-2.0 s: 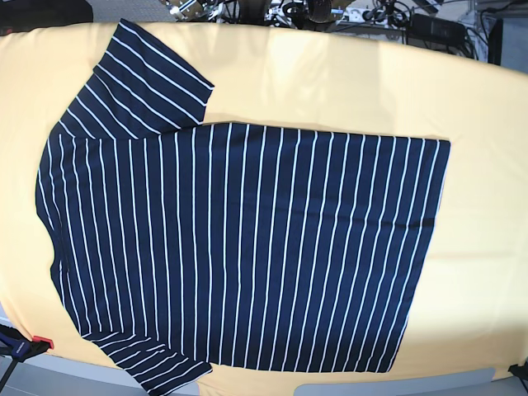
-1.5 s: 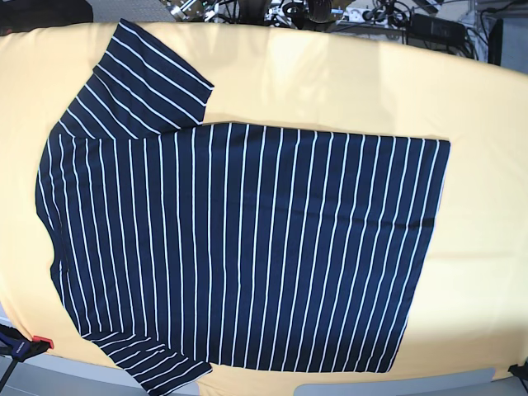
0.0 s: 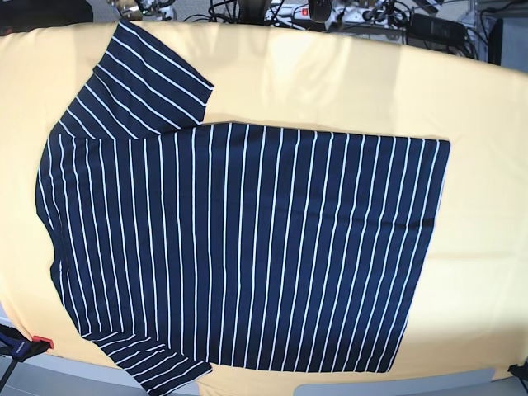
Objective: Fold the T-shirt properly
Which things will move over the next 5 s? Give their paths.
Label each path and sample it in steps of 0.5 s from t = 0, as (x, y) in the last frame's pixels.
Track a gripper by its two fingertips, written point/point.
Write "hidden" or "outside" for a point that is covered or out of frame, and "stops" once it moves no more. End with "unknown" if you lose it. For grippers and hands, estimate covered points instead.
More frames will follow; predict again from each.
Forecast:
robot's left gripper: outside outside outside (417, 34)/(417, 34) (445, 118)/(445, 117) (445, 139)/(443, 114) (438, 165)/(439, 142) (420, 164)/(420, 161) (421, 179)/(422, 176) (423, 178)/(423, 176) (413, 164)/(414, 162)
robot's right gripper: outside outside outside outside (135, 53)/(134, 54) (145, 64)/(144, 65) (147, 64)/(146, 64) (175, 27)/(153, 49) (165, 37)/(143, 59) (131, 55)/(113, 67) (110, 56)/(109, 57)

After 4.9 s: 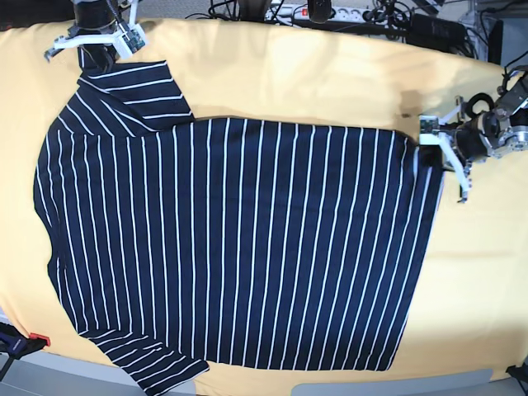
navy striped T-shirt: (226, 231) (226, 231) (225, 231) (225, 229) (225, 201) (226, 179) (225, 167) (224, 166) (224, 188) (225, 204) (227, 215)
robot's left gripper: (422, 165)/(423, 162) (416, 158)/(416, 156) (416, 158)/(416, 156) (415, 156)/(415, 154) (432, 110)/(433, 107) (429, 66)/(430, 64) (430, 53)/(431, 51) (425, 62)/(427, 60) (429, 91)/(430, 89) (406, 145)/(406, 143) (416, 183)/(415, 180)
robot's right gripper: (107, 65)/(106, 66) (138, 62)/(115, 79) (109, 66)/(87, 82) (98, 86)/(96, 88) (78, 28)/(76, 30) outside outside (56, 13)/(54, 15) (49, 85)/(47, 87) (78, 163)/(76, 164) (75, 202)/(73, 203)

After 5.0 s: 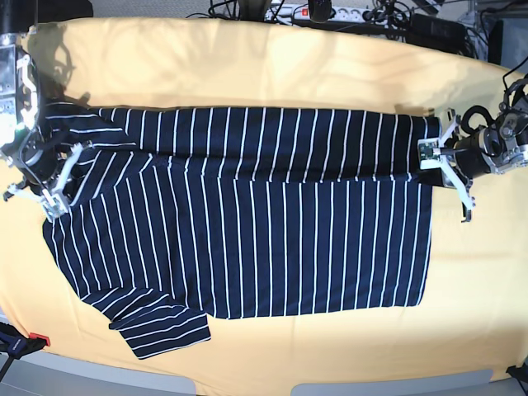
robot's left gripper: (416, 183)/(415, 180) (416, 183)/(416, 181) (419, 185)/(418, 183) (424, 194)/(423, 191) (420, 154)/(423, 122) (422, 118)/(428, 88) (416, 145)/(420, 116) (412, 154)/(415, 124) (421, 153)/(425, 121) (424, 134)/(430, 105) (421, 154)/(424, 129)
robot's right gripper: (75, 202)/(73, 203) (99, 221)/(97, 222) (97, 222)/(96, 223) (100, 239)/(97, 241) (100, 249)/(75, 266) (114, 171)/(91, 191) (116, 134)/(94, 154) stops

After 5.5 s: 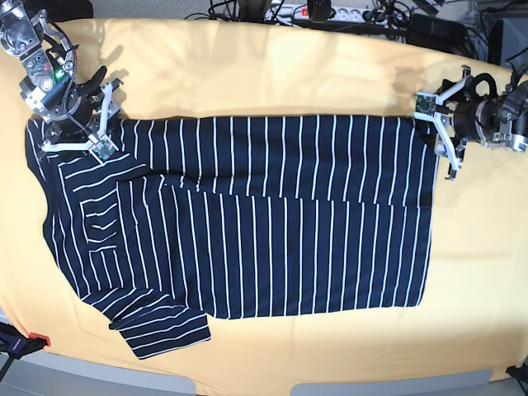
navy striped T-shirt: (226, 219) (226, 219) (226, 219) (226, 219) (226, 220) (226, 220) (226, 221) (229, 219) (233, 214) (235, 203) (234, 184)
robot's left gripper: (418, 139)/(422, 113) (423, 140)/(428, 114) (423, 159)/(425, 134) (422, 149)/(425, 124) (423, 150)/(423, 148) (426, 151)/(426, 149) (426, 151)/(426, 149) (436, 137)/(436, 135) (447, 131)/(448, 129) (455, 119)/(455, 117) (447, 107)/(447, 105)
robot's right gripper: (116, 135)/(94, 155) (116, 136)/(94, 155) (123, 136)/(100, 154) (122, 136)/(99, 155) (99, 134)/(78, 155) (58, 123)/(41, 145) (36, 131)/(34, 134) (44, 136)/(43, 138) (54, 121)/(53, 124) (35, 97)/(34, 100) (20, 74)/(19, 76)

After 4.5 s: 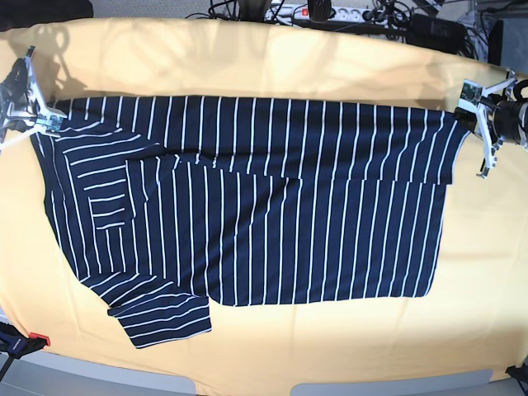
navy striped T-shirt: (235, 204) (234, 186) (233, 170) (234, 167) stops
robot's left gripper: (454, 119)/(455, 117) (448, 109)/(448, 107) (442, 68)/(443, 67) (446, 64)/(447, 63) (453, 71)/(454, 70) (437, 98)/(447, 76) (437, 132)/(445, 108) (505, 262)/(492, 238) (475, 266)/(458, 261) (418, 261)/(403, 259) (413, 265)/(412, 264)
robot's right gripper: (36, 98)/(35, 101) (19, 77)/(18, 80) (22, 55)/(22, 58) (33, 43)/(33, 46) (26, 50)/(25, 53) (41, 29)/(38, 47) (40, 91)/(37, 113) outside outside outside (21, 229)/(11, 242)

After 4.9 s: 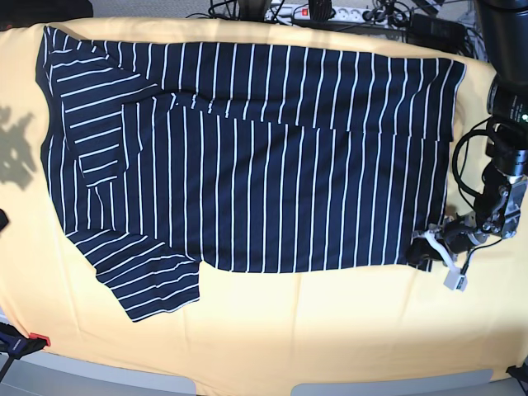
navy striped T-shirt: (235, 163) (235, 163) (235, 163) (235, 163) (235, 163) (230, 180) (229, 183) (227, 186) (226, 186) (226, 172) (226, 169)
robot's left gripper: (411, 262)/(411, 262) (410, 266)/(409, 266) (409, 265)/(409, 265) (409, 264)/(408, 264) (409, 265)/(408, 264) (408, 287)/(407, 286) (396, 298)/(395, 298) (402, 294)/(401, 294) (396, 294)/(395, 294) (414, 270)/(413, 269) (430, 280)/(429, 280)
robot's right gripper: (10, 224)/(1, 237) (60, 294)/(45, 302) (64, 259)/(48, 255) (77, 234)/(63, 228) (76, 236)/(75, 236) (56, 267)/(55, 267) (51, 273)/(49, 273) (55, 272)/(53, 272) (51, 256)/(49, 256) (48, 242)/(46, 242) (42, 247)/(40, 247)

